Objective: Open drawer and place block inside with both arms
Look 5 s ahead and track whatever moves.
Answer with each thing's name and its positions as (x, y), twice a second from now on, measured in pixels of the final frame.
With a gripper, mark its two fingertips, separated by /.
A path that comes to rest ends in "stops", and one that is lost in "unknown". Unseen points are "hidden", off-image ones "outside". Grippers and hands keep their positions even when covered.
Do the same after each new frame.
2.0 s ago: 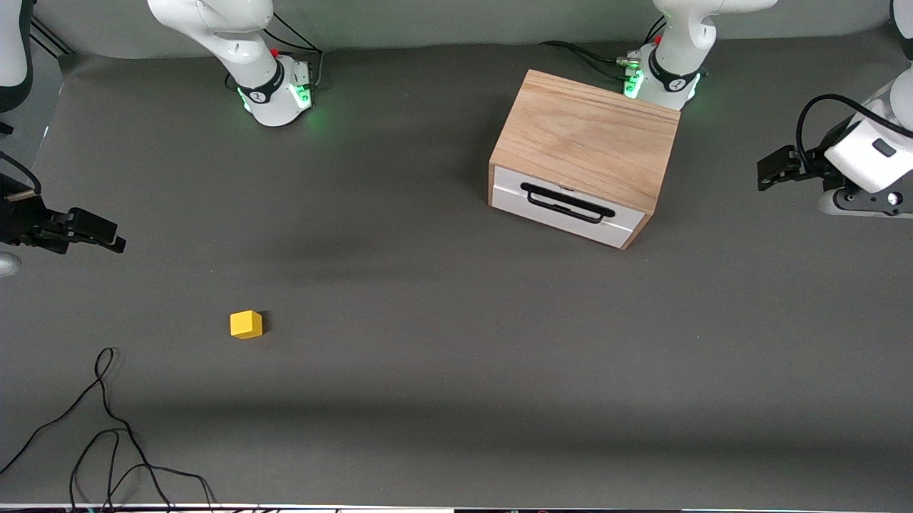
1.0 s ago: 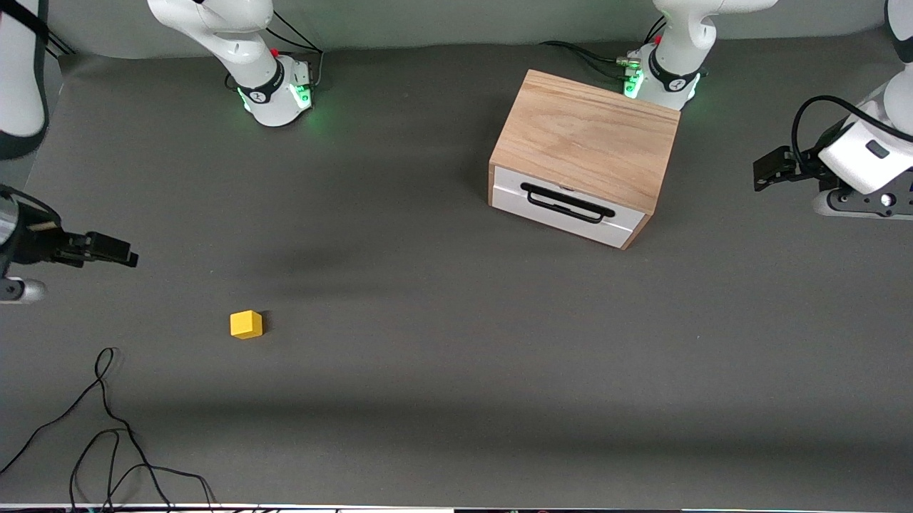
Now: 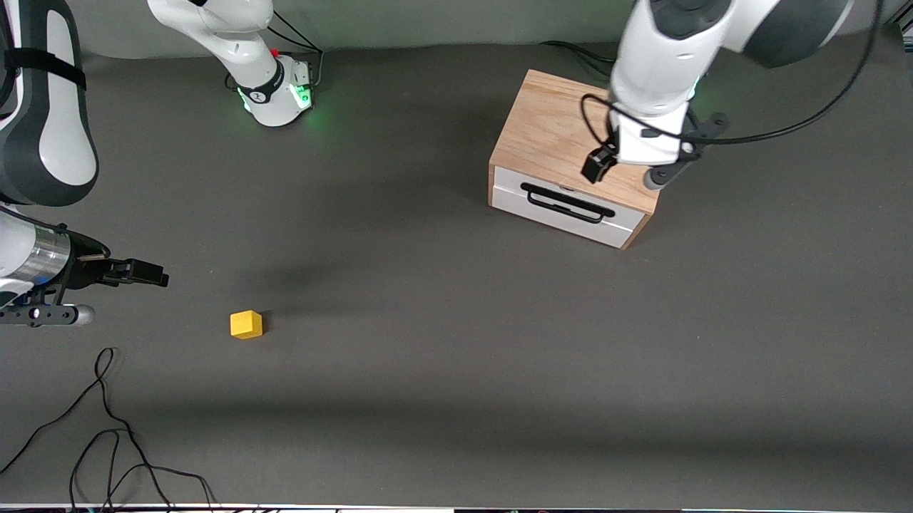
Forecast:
white-fronted wooden drawer: (578, 174) (578, 174) (578, 174) (578, 174) (578, 174) (577, 175) (575, 181) (566, 203) (558, 224) (552, 233) (551, 237)
robot's left gripper: (597, 177)/(636, 141) (551, 185)/(573, 140) (551, 205)/(569, 161) (547, 233)/(564, 195) (549, 238)/(565, 201) (548, 244)/(565, 208) (546, 254)/(564, 218) (537, 286)/(553, 249) (529, 306)/(545, 269) (519, 320)/(535, 283) (540, 350)/(555, 310)
robot's right gripper: (121, 281)/(165, 282) (130, 284)/(174, 284) (153, 293)/(195, 291) (201, 319)/(240, 314) (212, 326)/(249, 321) (218, 327)/(255, 321) (220, 327)/(256, 320) (221, 327)/(256, 321) (226, 327)/(253, 322) stops

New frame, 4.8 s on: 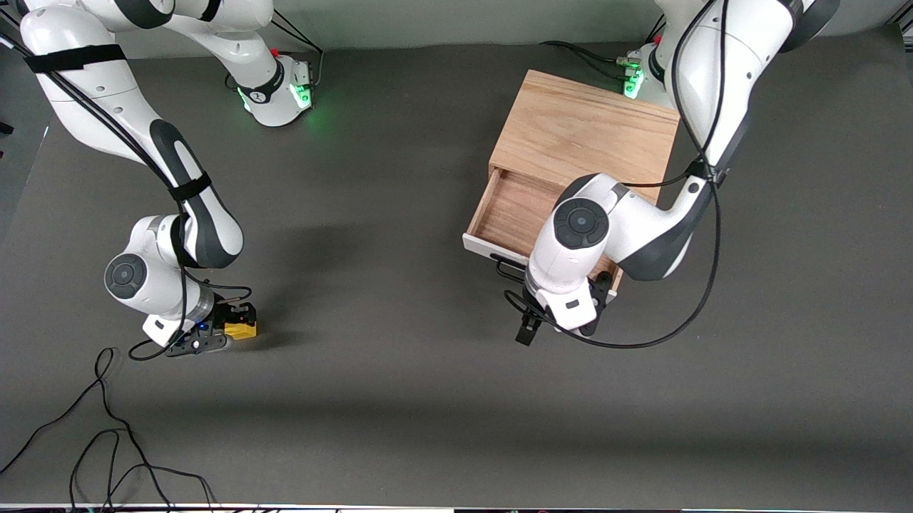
yellow block: (241, 328) (242, 329) (282, 307) (322, 285) (404, 267) (493, 247) (529, 233) (536, 228) (538, 224) stops
robot's left gripper: (524, 337)/(539, 299) (596, 336)/(617, 295) (701, 265)/(743, 233) (744, 214)/(799, 199) (753, 199)/(812, 195) (767, 203)/(826, 200) (766, 204)/(824, 203) (763, 204)/(822, 204) (765, 204)/(825, 204) stops
robot's right gripper: (230, 327)/(251, 323) (230, 329)/(251, 325) (229, 326)/(253, 323) (289, 283)/(317, 287) (403, 253)/(431, 261) (485, 241)/(512, 247) (519, 226)/(543, 233) (530, 219)/(552, 227) (530, 218)/(551, 226) (529, 216)/(552, 225) (522, 211)/(560, 226)

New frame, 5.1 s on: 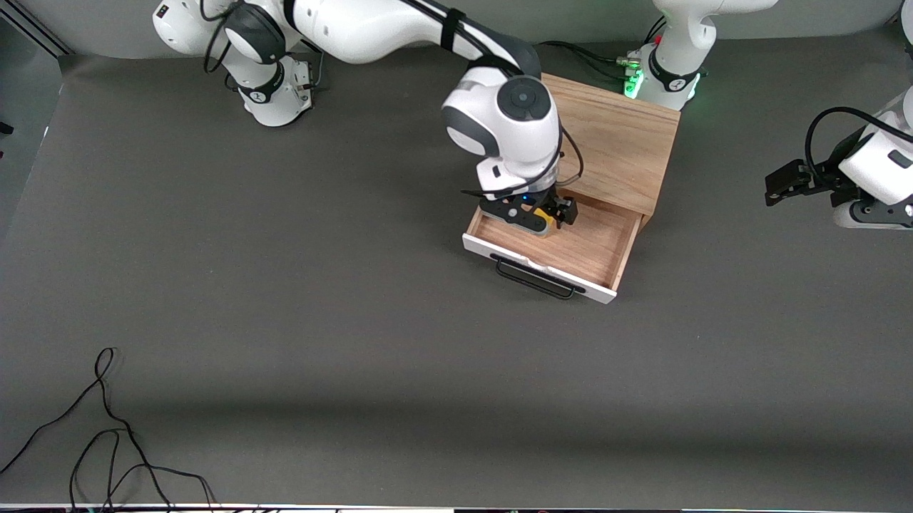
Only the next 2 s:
robot's right gripper: (520, 210)/(559, 225) (453, 207)/(501, 220) (295, 240)/(345, 253) (159, 228)/(206, 237) (134, 225)/(185, 227)

